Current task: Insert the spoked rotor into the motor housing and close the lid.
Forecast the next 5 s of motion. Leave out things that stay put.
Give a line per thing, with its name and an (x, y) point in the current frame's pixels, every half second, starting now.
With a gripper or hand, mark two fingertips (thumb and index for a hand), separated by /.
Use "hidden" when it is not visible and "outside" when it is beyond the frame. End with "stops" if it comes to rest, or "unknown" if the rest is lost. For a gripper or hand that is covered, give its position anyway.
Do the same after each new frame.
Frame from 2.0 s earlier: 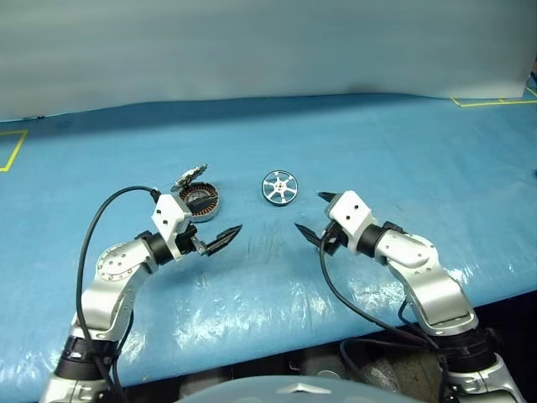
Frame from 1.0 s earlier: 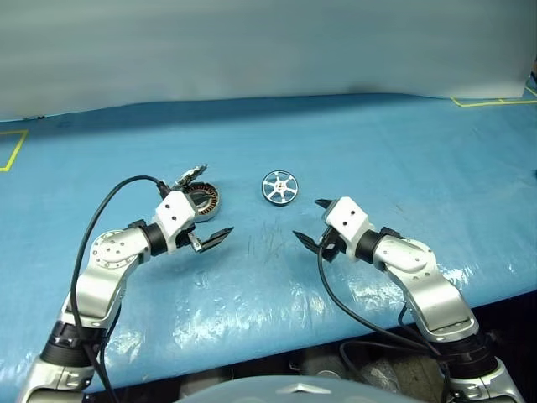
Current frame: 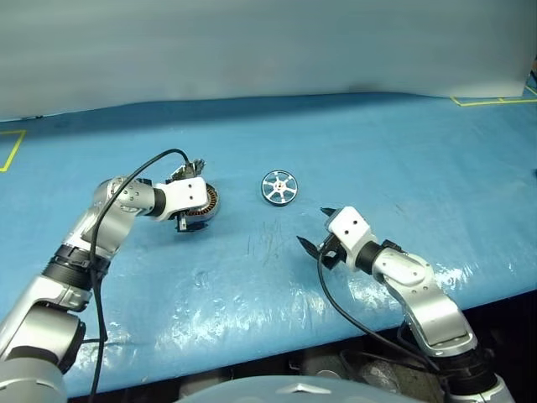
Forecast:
motor housing with copper coils: (200, 202) (199, 202) (196, 202) (194, 200) (192, 200) (225, 233) (243, 237) (252, 238) (250, 238) (249, 237) (246, 234)
round circuit board lid: (186, 172) (188, 170) (187, 169) (190, 170) (186, 173) (219, 207) (246, 209) (257, 213) (256, 212) (256, 211) (252, 209)
left gripper: (204, 190)/(208, 225) (198, 188)/(203, 227) (188, 188)/(192, 228) (190, 188)/(189, 228) (190, 198)/(191, 219) (223, 231)/(214, 255) (240, 232)/(228, 262) (252, 236)/(238, 268) (248, 242)/(252, 276) (251, 254)/(265, 289) (252, 245)/(266, 279)
right gripper: (320, 208)/(296, 236) (321, 207)/(295, 233) (321, 211)/(294, 235) (322, 211)/(295, 236) (323, 211)/(297, 235) (323, 209)/(297, 234) (321, 211)/(295, 236) (322, 214)/(296, 240) (328, 227)/(302, 251) (335, 240)/(309, 262) (330, 242)/(312, 257)

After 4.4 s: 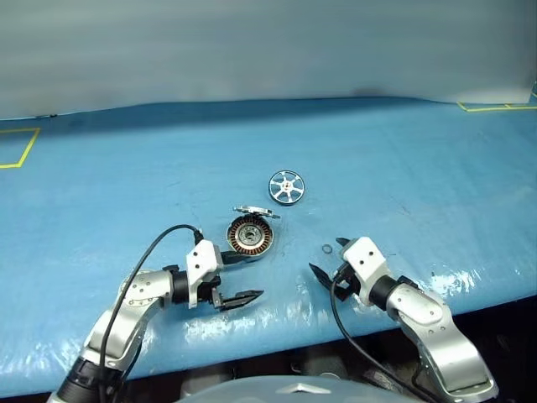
motor housing with copper coils: (250, 238) (247, 235) (244, 232) (241, 231) (238, 232) stops
round circuit board lid: (257, 212) (253, 209) (249, 207) (246, 205) (242, 205) stops
small metal washer: (327, 249) (324, 248) (322, 248) (321, 246) (311, 241) (269, 231) (242, 229) (236, 228) stops
left gripper: (251, 256)/(264, 291) (252, 247)/(265, 281) (252, 238)/(266, 270) (251, 239)/(264, 271) (230, 225)/(242, 259) (218, 226)/(235, 255) (214, 227)/(234, 254) stops
right gripper: (336, 239)/(309, 263) (331, 242)/(312, 258) (327, 244)/(314, 254) (325, 243)/(316, 250) (315, 237)/(306, 245) (273, 225)/(266, 236) (245, 224)/(239, 234) (238, 224)/(233, 232) (237, 223)/(233, 232) (237, 219)/(232, 234) (239, 212)/(232, 228)

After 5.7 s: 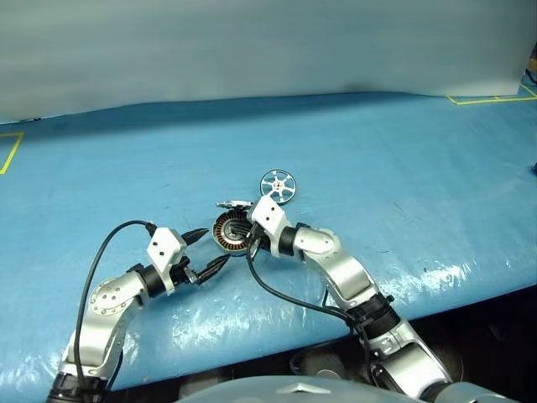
left gripper: (209, 229)/(230, 254) (208, 229)/(230, 254) (208, 230)/(230, 255) (210, 230)/(231, 256) (211, 230)/(232, 256) (211, 229)/(232, 255) (211, 229)/(231, 255) (212, 226)/(234, 252) (218, 218)/(239, 249) stops
right gripper: (232, 221)/(229, 228) (233, 222)/(231, 230) (229, 223)/(227, 229) (228, 222)/(226, 228) (235, 222)/(232, 230) (234, 226)/(232, 232) (237, 228)/(235, 234) (260, 225)/(256, 230) (313, 180)/(302, 190) (287, 179)/(275, 197) (281, 182)/(270, 204)

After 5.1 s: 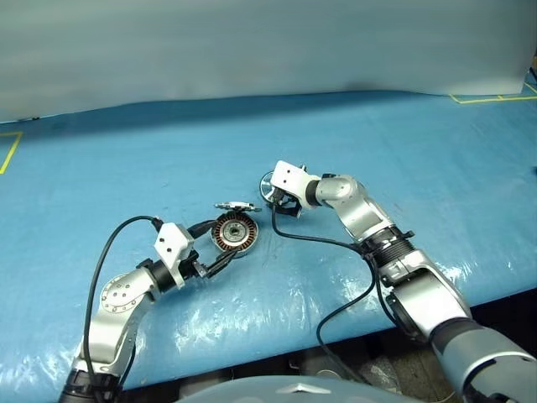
round circuit board lid: (237, 207) (238, 207) (238, 206) (237, 204) (241, 200) (247, 195) (249, 202) (237, 205) stops
spoked rotor: (277, 187) (283, 190) (279, 212) (261, 235) (248, 221) (248, 217) (242, 225) (235, 229) stops
left gripper: (216, 220)/(237, 249) (218, 219)/(239, 249) (219, 218)/(240, 248) (209, 219)/(232, 247) (198, 221)/(220, 246) (201, 224)/(223, 248) (205, 221)/(228, 245) stops
right gripper: (279, 182)/(269, 205) (283, 189)/(274, 208) (279, 207)/(273, 231) (263, 224)/(256, 257) (253, 214)/(239, 242) (254, 215)/(236, 238) (249, 219)/(232, 247) (237, 221)/(227, 249) (235, 222)/(232, 233) (233, 224)/(231, 232) (234, 228)/(231, 236)
hand on the left: outside outside outside outside outside outside outside outside outside (507, 326)/(501, 332) (437, 265)/(434, 273)

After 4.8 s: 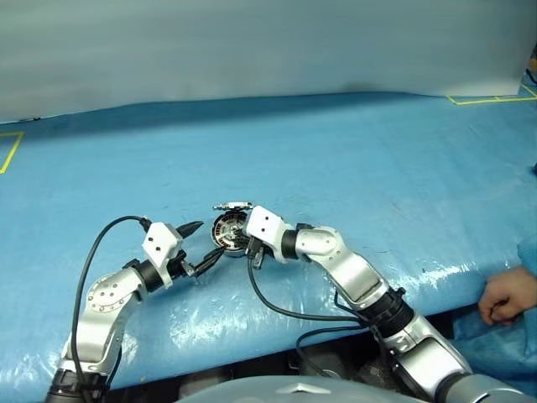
round circuit board lid: (235, 206) (236, 201) (235, 199) (238, 188) (238, 186) (238, 187) (238, 187) (239, 187) (240, 187) hidden (243, 187)
spoked rotor: (232, 230) (233, 227) (233, 226) (234, 226) (234, 226) (233, 224) (232, 222) (232, 220) (232, 218) (280, 204) (369, 218)
right gripper: (235, 232)/(232, 240) (232, 222)/(230, 229) (263, 233)/(260, 240) (275, 233)/(272, 239) (275, 232)/(274, 238) (275, 232)/(274, 238) (275, 232)/(274, 238) (276, 232)/(274, 238) (276, 232)/(274, 238) stops
hand on the left: (494, 317)/(488, 322) (352, 188)/(352, 200) (237, 209)/(211, 190) (229, 185)/(203, 175) (239, 228)/(213, 231) (243, 227)/(214, 229) (244, 226)/(213, 227) (244, 223)/(212, 221) (244, 220)/(210, 214) (288, 207)/(264, 201) (356, 211)/(344, 212)
hand on the right: outside outside (459, 260)/(440, 264) (433, 222)/(415, 229) (331, 176)/(313, 182) (257, 233)/(224, 245) (257, 230)/(209, 238) (258, 228)/(209, 238) (259, 227)/(210, 239) (304, 214)/(259, 228) (386, 185)/(354, 198)

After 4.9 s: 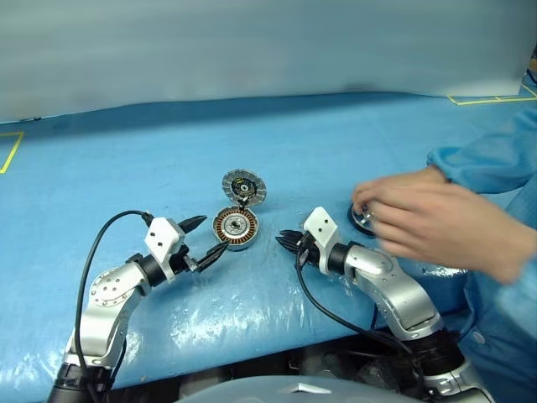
spoked rotor: (369, 217) (368, 219) (366, 221) (366, 221) (366, 221) (366, 221) (339, 221) (305, 221) stops
right gripper: (279, 232)/(275, 238) (282, 230)/(278, 236) (284, 228)/(281, 233) (284, 228)/(280, 233) (284, 227)/(280, 233) (285, 227)/(280, 233) (290, 219)/(282, 227) (300, 205)/(280, 224) (306, 196)/(284, 220) (304, 200)/(295, 230) (303, 196)/(299, 230)
hand on the left: (369, 210)/(357, 211) (304, 217)/(293, 217) (238, 225)/(230, 222) (235, 224)/(228, 218) (236, 223)/(229, 221) (263, 205)/(258, 201) (310, 212)/(302, 204) (390, 250)/(381, 239) outside outside outside

